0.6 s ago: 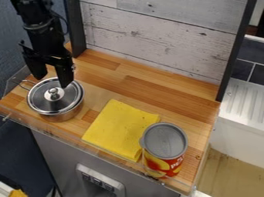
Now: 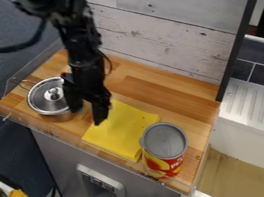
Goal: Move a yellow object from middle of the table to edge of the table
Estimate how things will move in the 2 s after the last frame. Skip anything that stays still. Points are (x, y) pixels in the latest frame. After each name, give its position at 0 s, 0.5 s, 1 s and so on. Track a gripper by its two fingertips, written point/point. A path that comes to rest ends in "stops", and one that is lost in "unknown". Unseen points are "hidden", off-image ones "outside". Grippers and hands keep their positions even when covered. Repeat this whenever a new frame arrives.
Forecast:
yellow folded cloth: (121, 130) (121, 130) (134, 113) (148, 89) (152, 83)
black robot gripper: (74, 111)/(98, 125) (91, 126)/(114, 140) (109, 112)/(132, 124) (124, 92)/(147, 101) (130, 79)/(154, 89)

